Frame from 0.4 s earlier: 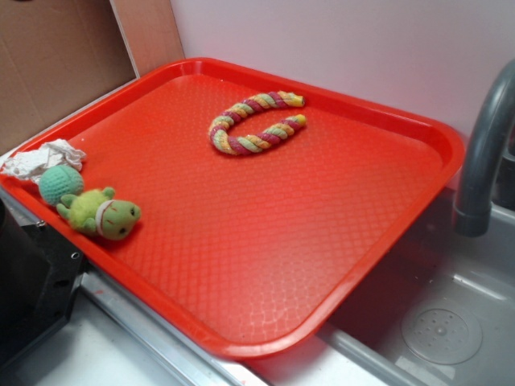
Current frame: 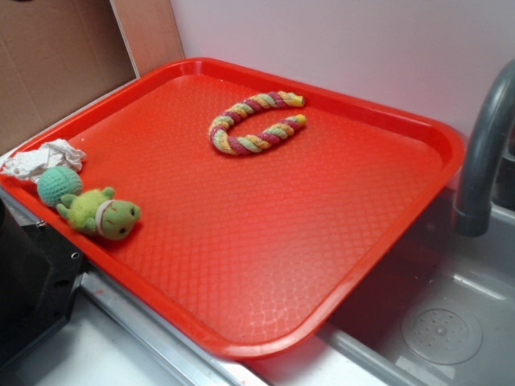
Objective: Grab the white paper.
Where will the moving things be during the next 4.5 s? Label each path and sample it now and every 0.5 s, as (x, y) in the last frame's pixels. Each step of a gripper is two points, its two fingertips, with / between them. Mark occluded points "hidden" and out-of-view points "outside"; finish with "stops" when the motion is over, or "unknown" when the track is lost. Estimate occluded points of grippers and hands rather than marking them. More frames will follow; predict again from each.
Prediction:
crumpled white paper: (43, 161) (43, 161) (43, 161) (43, 161) (45, 165) (51, 167) (56, 168) (50, 147) (56, 55) (91, 35)
mint green crocheted ball: (60, 187) (59, 187) (59, 187) (59, 187) (59, 188) (63, 190) (65, 192) (65, 186) (78, 158) (81, 130)
black robot gripper: outside outside outside (19, 136)/(66, 129) (32, 155)/(76, 157) (43, 170)/(78, 177) (50, 177)/(71, 184) (48, 158)/(63, 164) (60, 62)/(73, 68) (98, 51)/(111, 56)

